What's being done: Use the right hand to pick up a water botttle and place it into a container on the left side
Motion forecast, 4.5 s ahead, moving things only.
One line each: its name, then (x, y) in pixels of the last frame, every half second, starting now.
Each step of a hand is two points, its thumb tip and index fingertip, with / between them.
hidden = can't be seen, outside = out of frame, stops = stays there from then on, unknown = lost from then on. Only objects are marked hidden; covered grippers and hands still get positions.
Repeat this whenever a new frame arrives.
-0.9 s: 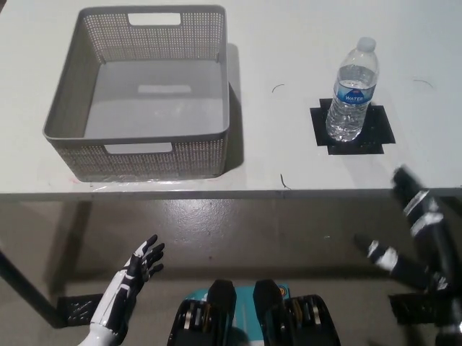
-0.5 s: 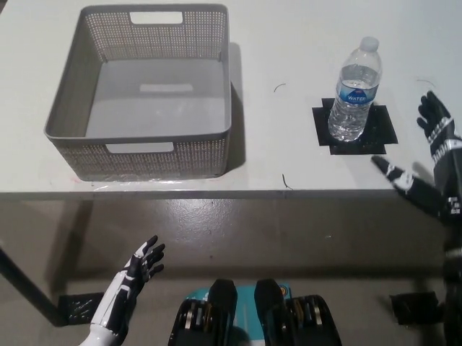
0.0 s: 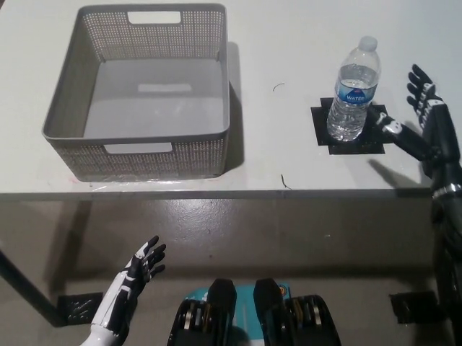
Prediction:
clear water bottle with blue label: (354, 93) (345, 90) (329, 87) (317, 51) (245, 12) (175, 24) (169, 50) (159, 67) (157, 71) (157, 71)
left robot hand: (136, 257)/(157, 237) (136, 257)/(158, 237) (137, 257)/(159, 238) (137, 257)/(159, 237) (138, 254)/(160, 235) (139, 251)/(162, 232) (141, 248)/(164, 228) (142, 247)/(166, 228) (142, 248)/(166, 230) (142, 250)/(166, 232)
right robot hand: (369, 109)/(414, 66) (335, 102)/(381, 72) (307, 81)/(351, 68) (298, 28)/(342, 25) (227, 1)/(269, 1) (147, 1)/(184, 0) (137, 38)/(171, 7) (128, 58)/(167, 12) (141, 32)/(189, 8) (223, 103)/(266, 40)

